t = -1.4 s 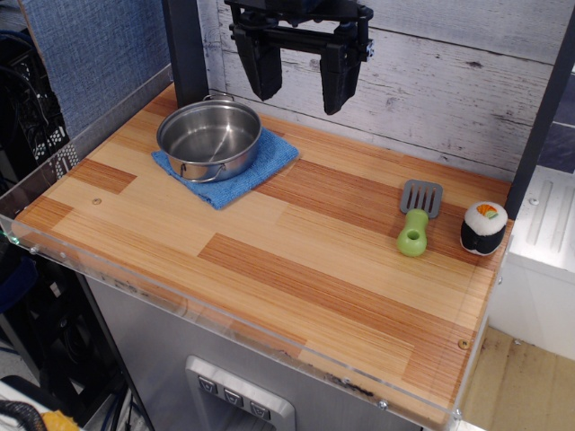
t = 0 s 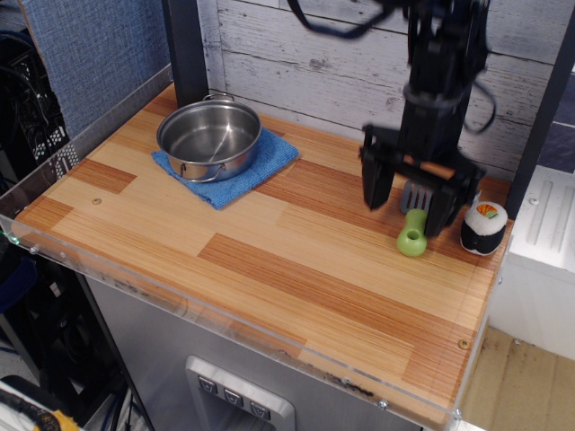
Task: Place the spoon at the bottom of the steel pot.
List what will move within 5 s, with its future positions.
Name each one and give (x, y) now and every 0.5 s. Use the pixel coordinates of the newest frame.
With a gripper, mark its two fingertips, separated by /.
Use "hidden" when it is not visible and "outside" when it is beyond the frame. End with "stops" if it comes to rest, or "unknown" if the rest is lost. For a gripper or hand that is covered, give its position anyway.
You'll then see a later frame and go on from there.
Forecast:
gray spatula with green handle: (418, 216) (413, 213) (409, 212) (354, 137) (217, 144) (99, 145) (65, 147) (87, 179) (98, 198) (105, 210) (105, 210)
black robot gripper: (375, 207)/(433, 235) (374, 215)/(419, 238) (380, 226)/(407, 243) (327, 156)/(353, 172) (190, 162)/(216, 174) (69, 161)/(92, 172) (35, 165)/(55, 177) (57, 192)/(81, 205) (62, 200)/(97, 217) (62, 195)/(107, 217) (82, 131)/(142, 150)

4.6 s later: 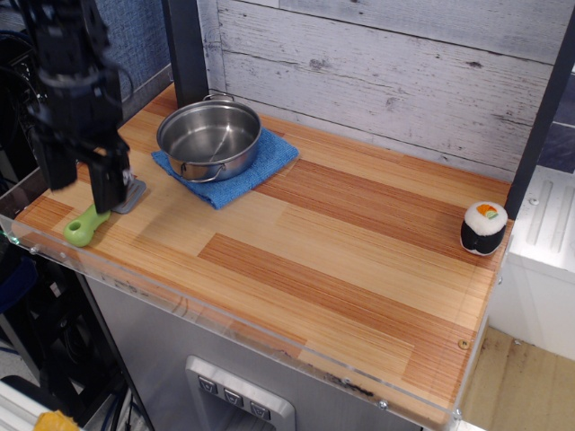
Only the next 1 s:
black robot gripper: (60, 188)/(107, 211) (88, 117)/(150, 135) (149, 110)/(213, 130)

